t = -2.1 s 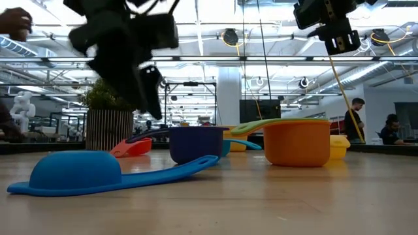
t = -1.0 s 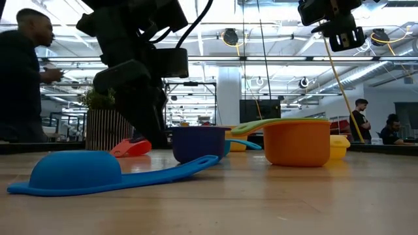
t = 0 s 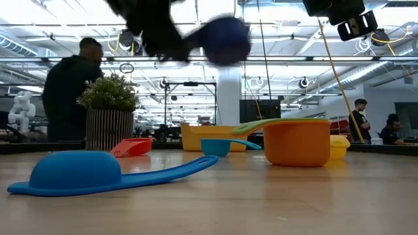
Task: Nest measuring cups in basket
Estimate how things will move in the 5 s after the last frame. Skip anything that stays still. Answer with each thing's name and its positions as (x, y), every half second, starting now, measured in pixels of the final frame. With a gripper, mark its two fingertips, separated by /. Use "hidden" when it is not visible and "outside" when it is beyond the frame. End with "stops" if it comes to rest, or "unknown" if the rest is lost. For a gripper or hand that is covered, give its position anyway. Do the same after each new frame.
purple measuring cup: (223, 41) (262, 9) (311, 18) (290, 59) (288, 85) (288, 97) (291, 125) (291, 132) stops
robot's left gripper: (190, 63)/(190, 54) (226, 22)/(232, 9) (276, 32)/(292, 15) (248, 71)/(265, 60) (257, 91)/(278, 80) (260, 110)/(282, 101) (251, 113)/(286, 99) (254, 118)/(301, 91) (244, 91)/(283, 66) (216, 88)/(251, 67) (231, 93)/(282, 61)
robot's right gripper: outside/(316, 12) outside/(330, 8) outside/(368, 9) outside/(371, 14) outside/(371, 14) outside/(371, 14) outside/(371, 15) outside/(371, 15) outside/(374, 16) outside/(376, 18) (372, 0)/(371, 22)

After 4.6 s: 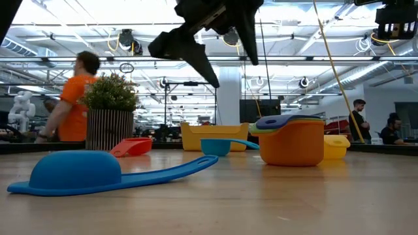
purple measuring cup: (290, 132) (290, 132) (289, 132) (288, 132) (285, 133) (277, 133) (260, 133) (254, 133) stops
green measuring cup: (289, 136) (289, 136) (289, 136) (288, 136) (285, 136) (277, 136) (260, 136) (254, 136) stops
orange measuring cup: (291, 143) (291, 143) (290, 143) (289, 143) (287, 143) (280, 143) (263, 142) (257, 142) stops
robot's left gripper: (219, 87)/(255, 65) (225, 104)/(285, 71) (225, 137)/(286, 117) (232, 154)/(293, 138) (240, 150)/(269, 145) (231, 153)/(245, 153) (198, 156)/(201, 159) (187, 151)/(191, 159) (176, 109)/(195, 112) (162, 70)/(189, 65) (173, 27)/(190, 14)
robot's right gripper: outside/(376, 19) outside/(371, 22) outside/(370, 19) outside/(371, 18) outside/(370, 19) (366, 2)/(366, 23) (354, 13)/(356, 31) (344, 15)/(348, 32) (361, 28)/(369, 43) (356, 31)/(366, 52) (315, 57)/(325, 77)

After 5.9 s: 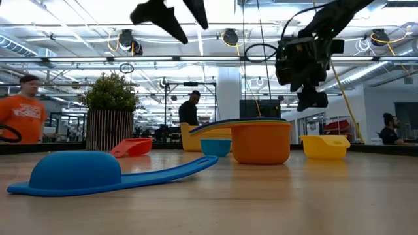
yellow measuring cup: (325, 146) (325, 146) (325, 146) (325, 145) (324, 141) (326, 139) (329, 128) (325, 121) (334, 111) (325, 86) (298, 65)
robot's left gripper: (188, 42)/(206, 27) (194, 45)/(211, 32) (192, 47)/(208, 35) (191, 48)/(207, 36) (178, 55)/(194, 46) (153, 64)/(169, 60) (148, 66)/(165, 62) (153, 66)/(173, 62) (159, 80)/(181, 73) (174, 71)/(196, 61) (190, 54)/(207, 43)
robot's right gripper: (293, 88)/(299, 106) (304, 105)/(309, 124) (320, 117)/(320, 137) (326, 130)/(327, 144) (325, 137)/(325, 141) (325, 138)/(326, 139) (330, 126)/(330, 127) (327, 123)/(328, 124) (337, 118)/(338, 120) (327, 96)/(328, 98) (306, 74)/(307, 75)

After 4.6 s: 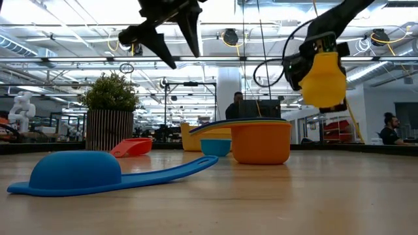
yellow measuring cup: (323, 82) (294, 63) (276, 52) (266, 45) (261, 43) (257, 37) (257, 35) (258, 34) (259, 33) (257, 40) (250, 82)
small teal measuring cup: (222, 146) (222, 146) (222, 146) (222, 146) (222, 146) (222, 146) (222, 146) (222, 146) (222, 146) (219, 146) (205, 146)
robot's left gripper: (176, 69)/(198, 58) (195, 46)/(211, 34) (206, 20)/(217, 8) (213, 10)/outside (226, 25)/(243, 12) (233, 28)/(250, 23) (236, 31)/(247, 27) (238, 29)/(245, 27) (240, 24)/(249, 21) (242, 22)/(249, 20) (249, 18)/(250, 17)
robot's right gripper: (325, 91)/(326, 92) (303, 72)/(304, 74) (290, 55)/(291, 57) (280, 50)/(281, 52) (278, 50)/(279, 52) (272, 44)/(273, 45) (272, 42)/(273, 44) (273, 42)/(274, 44) (273, 42)/(274, 44) (273, 41)/(275, 45) (271, 36)/(278, 51)

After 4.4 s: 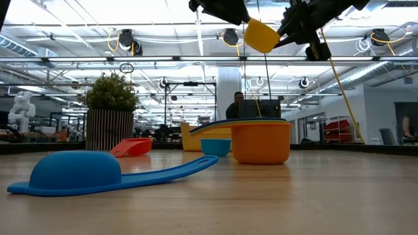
yellow measuring cup: (259, 32) (251, 73) (244, 115) (238, 148) (238, 148) (238, 148) (231, 148) (229, 123) (242, 51) (237, 30) (234, 35)
small teal measuring cup: (222, 146) (208, 146) (193, 147) (182, 147) stops
robot's left gripper: (241, 23)/(249, 21) (248, 18)/(250, 17) (212, 49)/(213, 49) (210, 49)/(211, 48) (213, 16)/(215, 14) (213, 12)/(215, 10) (213, 13)/(215, 11) (215, 11)/(217, 8) outside (252, 15)/(272, 6) (244, 38)/(259, 37)
robot's right gripper: (273, 42)/(274, 44) (271, 36)/(278, 51) (285, 44)/(293, 59) (268, 79)/(275, 95) (260, 129)/(273, 142) (257, 140)/(266, 151) (262, 146)/(263, 147) (257, 105)/(257, 105) (277, 46)/(277, 46) (275, 30)/(275, 30) (272, 35)/(272, 35)

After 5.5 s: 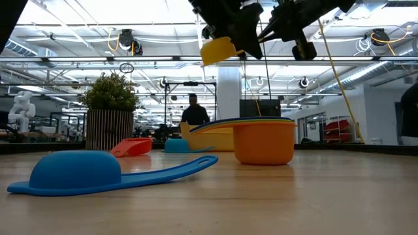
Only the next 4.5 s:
yellow measuring cup: (226, 50) (226, 52) (229, 52) (232, 40) (236, 9) hidden hidden (299, 0) stops
robot's left gripper: (245, 56)/(260, 57) (251, 56)/(258, 55) (254, 54)/(262, 53) (260, 46)/(269, 42) outside outside outside outside outside outside
robot's right gripper: (260, 38)/(260, 38) (261, 37)/(261, 38) (261, 36)/(262, 36) (266, 25)/(269, 33) (275, 3)/(279, 21) outside outside outside outside outside

